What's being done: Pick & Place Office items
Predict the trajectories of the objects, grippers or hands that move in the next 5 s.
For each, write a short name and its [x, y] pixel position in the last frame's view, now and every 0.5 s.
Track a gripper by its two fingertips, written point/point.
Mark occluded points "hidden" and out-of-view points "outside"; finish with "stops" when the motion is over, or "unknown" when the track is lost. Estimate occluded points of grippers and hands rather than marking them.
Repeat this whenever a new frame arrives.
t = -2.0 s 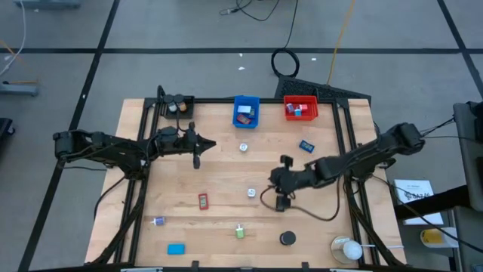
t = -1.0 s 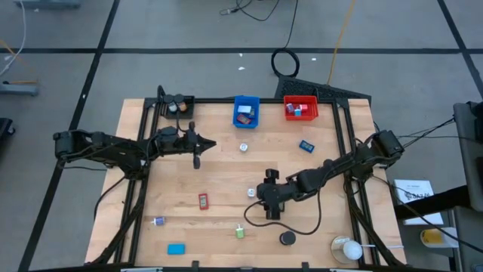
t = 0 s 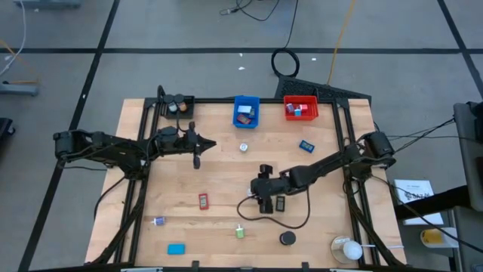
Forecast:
robot's right gripper: [251, 199]/[252, 187] [251, 200]/[250, 190] [259, 176]/[261, 171] [286, 145]/[291, 141] [285, 146]/[292, 140] [290, 143]/[294, 140] [303, 112]/[307, 108] [311, 115]/[314, 110] [309, 116]/[314, 108] [309, 106]/[312, 102] [294, 104]/[294, 103]

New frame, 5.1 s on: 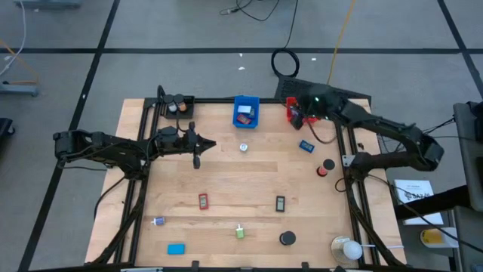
robot's left gripper: [216, 142]/[217, 144] [216, 142]/[217, 144] [219, 142]/[219, 143] [222, 151]/[222, 153] [212, 169]/[213, 170] [208, 179]/[209, 180] [204, 183]/[205, 184] [201, 201]/[202, 201] [198, 199]/[207, 207] [196, 198]/[207, 208] [189, 194]/[195, 200]
robot's right gripper: [291, 105]/[291, 105] [288, 114]/[288, 113] [295, 115]/[295, 115] [298, 114]/[298, 114] [299, 113]/[299, 113] [297, 116]/[297, 116] [286, 126]/[286, 126] stops

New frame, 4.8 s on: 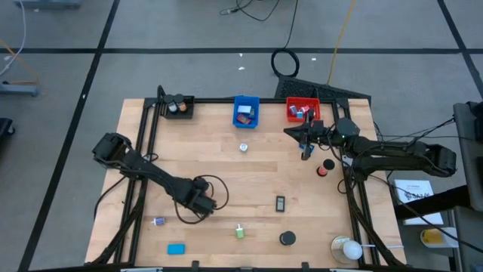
red rectangular stamp pad: [203, 201] [204, 199] [205, 196] hidden [216, 173] [222, 163] [224, 162] [222, 163] [223, 162] [224, 160] [225, 157]
robot's left gripper: [188, 196]/[195, 203] [189, 190]/[198, 200] [190, 187]/[196, 198] [194, 191]/[197, 198] [200, 175]/[204, 181] [214, 160]/[217, 167] [215, 160]/[218, 170] [213, 155]/[218, 168] [212, 153]/[219, 164] [218, 156]/[222, 170] [219, 156]/[221, 162]

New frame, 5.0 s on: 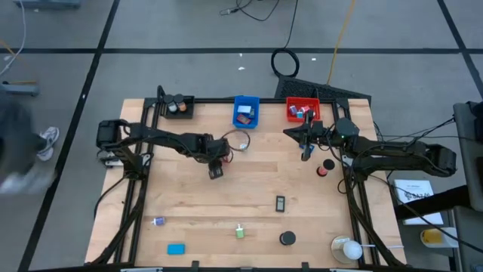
red rectangular stamp pad: [225, 157] [230, 145] [231, 147] [232, 148] hidden hidden hidden [232, 125] [244, 114] [248, 114] [248, 117]
robot's left gripper: [219, 156]/[221, 162] [230, 129]/[230, 129] [226, 138]/[234, 146] [228, 141]/[240, 151] [226, 141]/[236, 149] [225, 140]/[233, 146] [224, 143]/[229, 147] [226, 130]/[231, 134] [240, 111]/[245, 115] [243, 116]/[249, 120] [243, 116]/[251, 122]

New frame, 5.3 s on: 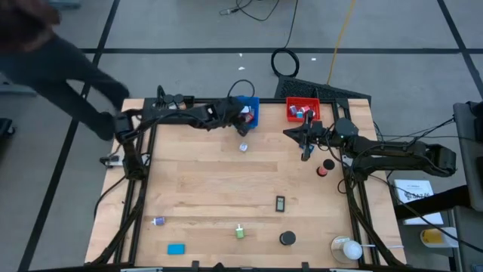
robot's left gripper: [239, 112]/[244, 117] [233, 126]/[233, 127] [220, 143]/[220, 143] [210, 146]/[210, 147] [208, 146]/[209, 148] [208, 146]/[209, 147] [211, 151]/[211, 152] stops
robot's right gripper: [284, 131]/[284, 131] [283, 131]/[283, 131] [283, 130]/[283, 129] [280, 138]/[280, 138] [280, 139]/[280, 139] [288, 149]/[288, 149] [285, 150]/[285, 150] [290, 151]/[290, 151] [296, 154]/[296, 154] [308, 159]/[308, 159] [322, 161]/[324, 159]

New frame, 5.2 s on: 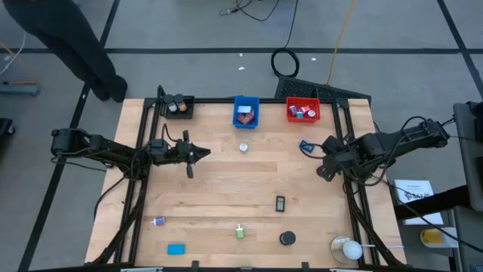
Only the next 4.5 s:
red bottle with black cap: hidden hidden hidden hidden [286, 172] [277, 172] [262, 171] [248, 171] stops
robot's right gripper: [324, 161]/[329, 156] [326, 168]/[334, 158] [323, 171]/[331, 161] [324, 174]/[329, 167] [302, 179]/[306, 172] [259, 175]/[259, 166] [251, 176]/[251, 167] [249, 176]/[249, 163] [257, 169]/[257, 156] [272, 162]/[273, 159]

